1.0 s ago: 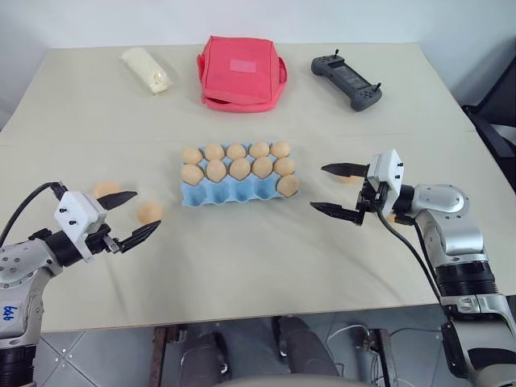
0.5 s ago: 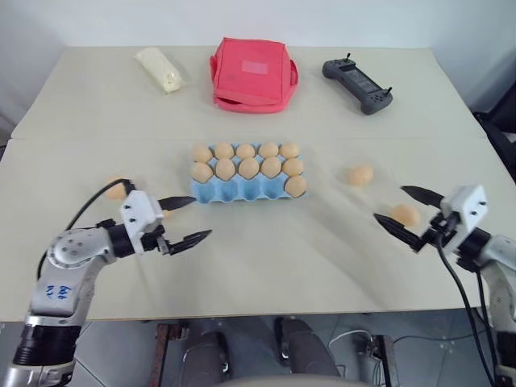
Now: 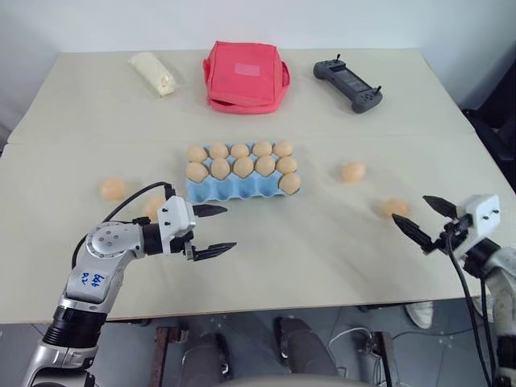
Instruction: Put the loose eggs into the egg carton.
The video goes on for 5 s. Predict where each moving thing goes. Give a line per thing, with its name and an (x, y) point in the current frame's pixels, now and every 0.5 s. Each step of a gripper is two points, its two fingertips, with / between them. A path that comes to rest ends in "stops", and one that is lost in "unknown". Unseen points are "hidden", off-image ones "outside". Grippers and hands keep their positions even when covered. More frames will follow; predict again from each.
brown egg: (395, 210) (396, 208) (312, 183) (263, 185) (263, 185) (261, 184) (256, 184) (250, 185) hidden (254, 185) (250, 185)
brown egg: (353, 172) (356, 173) hidden (350, 169) (347, 170) (347, 168) (328, 164) (304, 158) (227, 177) (230, 187) (227, 189)
brown egg: (156, 209) (157, 209) (152, 210) (149, 211) (148, 211) (149, 210) (143, 213) (136, 215) (140, 214) (140, 214) (135, 216)
brown egg: (113, 188) (115, 188) (110, 190) (105, 192) (105, 192) (106, 192) (99, 195) (92, 198) (95, 195) (94, 196) (89, 198)
left gripper: (228, 210)/(237, 244) (215, 210)/(227, 242) (176, 212)/(194, 240) (170, 214)/(192, 239) (205, 198)/(223, 229) (218, 194)/(235, 225) (194, 201)/(214, 228) (164, 209)/(187, 232) (127, 213)/(156, 231) (114, 214)/(146, 231) (83, 239)/(120, 252)
right gripper: (422, 196)/(392, 214) (379, 192)/(368, 201) (292, 168)/(285, 183) (258, 159)/(244, 184) (352, 157)/(327, 182) (396, 187)/(366, 203) (351, 164)/(329, 183) (300, 149)/(288, 168) (218, 166)/(206, 189) (241, 171)/(233, 206) (289, 188)/(285, 225)

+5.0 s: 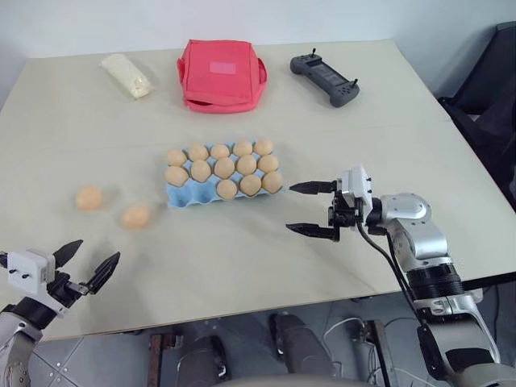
brown egg: (250, 185) (254, 185) (258, 184) (259, 184) (260, 184) (263, 184) (263, 184) (262, 185) (263, 185) (265, 185) (268, 184)
brown egg: (227, 189) (231, 188) (235, 187) (236, 187) (237, 187) (240, 187) (239, 188) (237, 189) (239, 188) (241, 187) (245, 187)
brown egg: (135, 216) (140, 214) (149, 217) (178, 204) (207, 190) (216, 188) (215, 188) (213, 189) (215, 189) (217, 188) (221, 188)
brown egg: (89, 198) (95, 195) (100, 192) hidden hidden (108, 189) (106, 190) (109, 190) (142, 189) (175, 188) (197, 188)
left gripper: (83, 239)/(120, 252) (137, 199)/(168, 216) (156, 202)/(171, 211) (155, 192)/(175, 206) (154, 181)/(179, 202) (89, 219)/(125, 227) (66, 215)/(105, 215) (96, 177)/(128, 180) (114, 179)/(142, 189) (131, 181)/(157, 198) (132, 186)/(156, 207)
right gripper: (289, 188)/(285, 225) (290, 188)/(286, 226) (292, 191)/(285, 228) (291, 187)/(283, 224) (291, 183)/(282, 221) (282, 181)/(275, 221) (276, 180)/(270, 221) (275, 178)/(268, 218) (285, 174)/(276, 213) (295, 171)/(283, 208) (306, 168)/(291, 203)

